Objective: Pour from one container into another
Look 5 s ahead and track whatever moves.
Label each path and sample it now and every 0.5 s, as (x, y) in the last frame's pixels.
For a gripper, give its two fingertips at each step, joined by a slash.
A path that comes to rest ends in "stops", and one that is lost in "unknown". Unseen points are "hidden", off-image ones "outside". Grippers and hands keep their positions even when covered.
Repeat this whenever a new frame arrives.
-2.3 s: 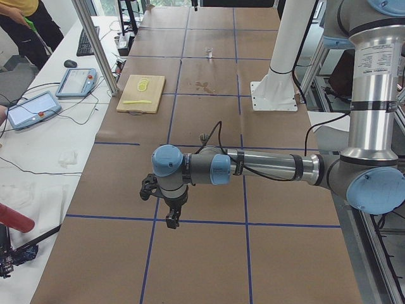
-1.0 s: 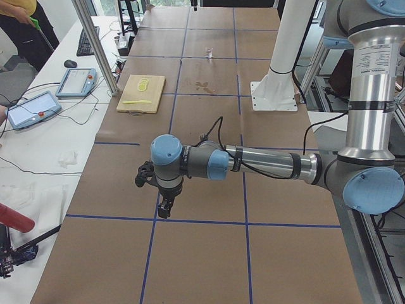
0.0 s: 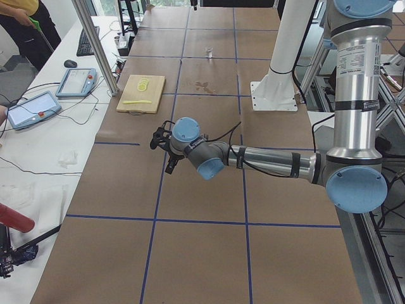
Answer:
robot's left gripper: (170, 170)/(178, 153) (186, 148)/(190, 131) (199, 145)/(203, 129) (207, 146)/(211, 130) (212, 149)/(214, 135) (213, 155)/(214, 141) (210, 157)/(211, 143) (207, 154)/(208, 140) (206, 151)/(207, 138) stops

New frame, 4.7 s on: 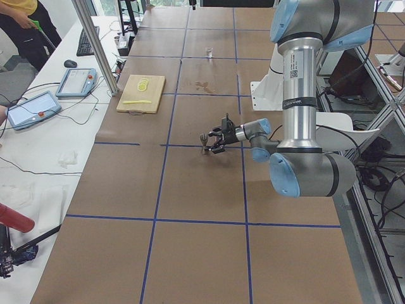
metal jigger: (204, 144) (204, 144) (204, 144) (204, 143) (204, 143) (203, 137) (203, 131) (202, 128) (202, 126) (202, 122) (202, 117)
robot's left gripper: (205, 149)/(205, 137) (203, 150)/(204, 139) (203, 150)/(204, 139) (203, 149)/(203, 140) (202, 146)/(202, 141) (201, 145)/(202, 142) (201, 135)/(201, 132) (200, 129)/(200, 126) (199, 129)/(200, 126) (199, 125)/(200, 122) (199, 120)/(200, 117)
robot's right gripper: (195, 12)/(192, 8) (195, 12)/(192, 8) (195, 12)/(192, 8) (195, 12)/(192, 8) (194, 12)/(191, 8) (194, 12)/(191, 8) (193, 11)/(190, 7) (191, 11)/(187, 7) (195, 16)/(191, 12) (203, 18)/(200, 15) (201, 24)/(198, 21)

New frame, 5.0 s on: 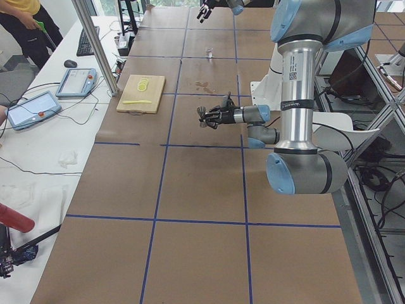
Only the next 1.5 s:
robot's right gripper: (201, 24)/(198, 21) (202, 32)/(199, 28) (210, 41)/(207, 34) (219, 46)/(216, 40)

